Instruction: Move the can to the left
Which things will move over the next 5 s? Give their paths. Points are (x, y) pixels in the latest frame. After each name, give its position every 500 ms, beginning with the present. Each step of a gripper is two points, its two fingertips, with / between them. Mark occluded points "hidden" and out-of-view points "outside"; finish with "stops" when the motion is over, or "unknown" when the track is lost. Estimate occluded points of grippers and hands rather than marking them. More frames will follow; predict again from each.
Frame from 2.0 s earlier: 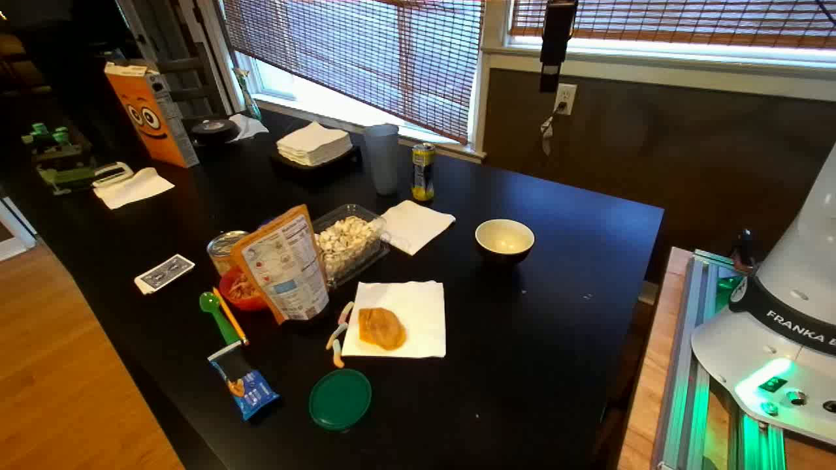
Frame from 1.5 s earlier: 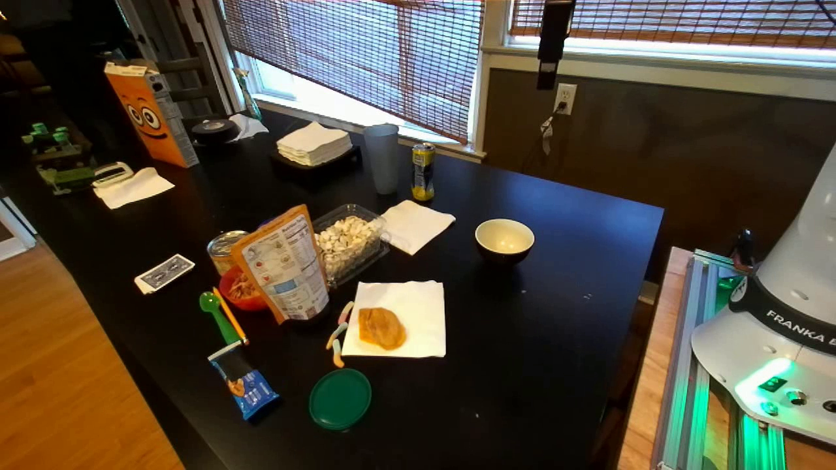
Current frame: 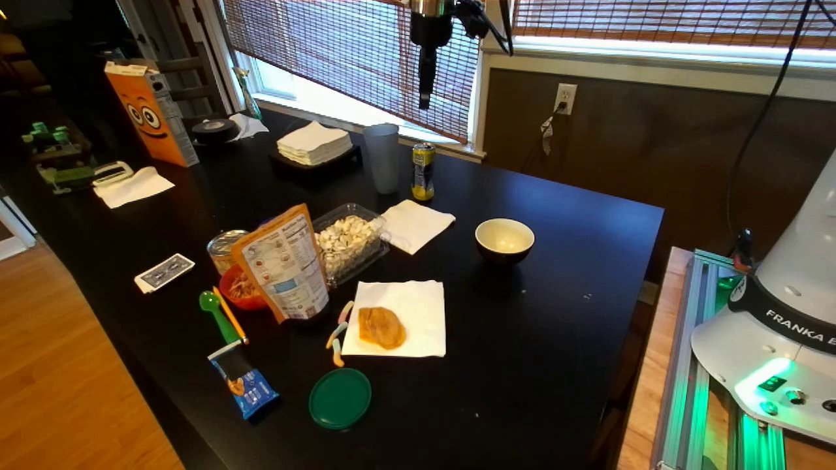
gripper: (425, 90)/(424, 109) (422, 103)/(422, 121) (423, 122)/(420, 140) (420, 130)/(416, 149) (428, 135)/(423, 153) (427, 141)/(422, 157) (422, 148)/(419, 161) (424, 150)/(421, 163) (425, 153)/(423, 164) (425, 155)/(423, 164) (423, 143)/(421, 151)

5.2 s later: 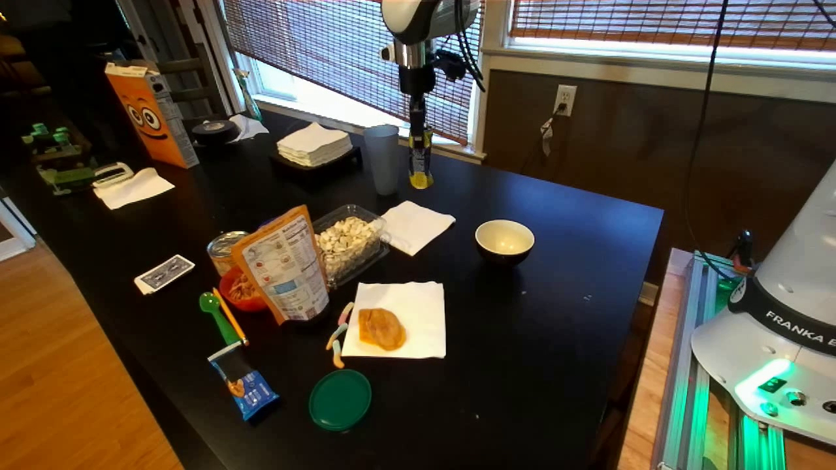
yellow drink can: (421, 158) (389, 170) (364, 162) (335, 141) (311, 149) (302, 171) (308, 176) (314, 181) (323, 184) (326, 187) (328, 191)
gripper: (421, 140)/(420, 148) (387, 151)/(390, 160) (362, 140)/(366, 150) (332, 113)/(334, 124) (311, 130)/(310, 141) (302, 157)/(301, 170) (304, 155)/(302, 168) (313, 162)/(312, 175) (323, 165)/(323, 178) (327, 172)/(326, 185) (331, 175)/(329, 190)

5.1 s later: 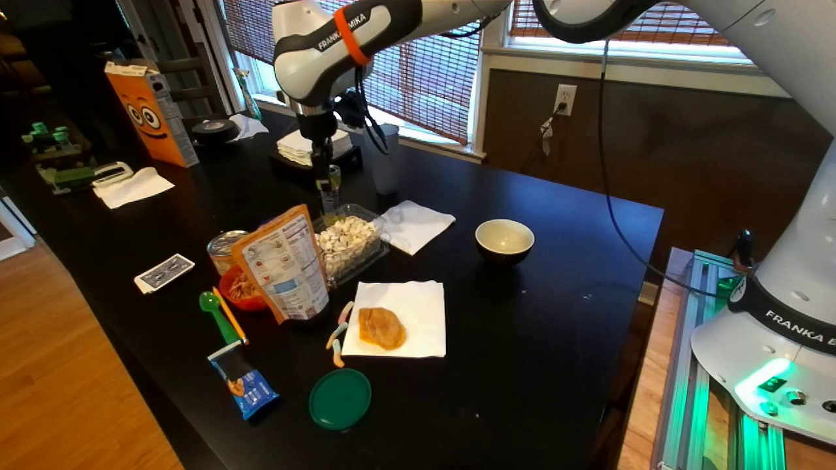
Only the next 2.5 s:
gripper: (331, 172)/(328, 189) (323, 162)/(317, 181) (336, 135)/(321, 154) (352, 151)/(332, 168) (412, 173)/(387, 192) (479, 178)/(455, 201)

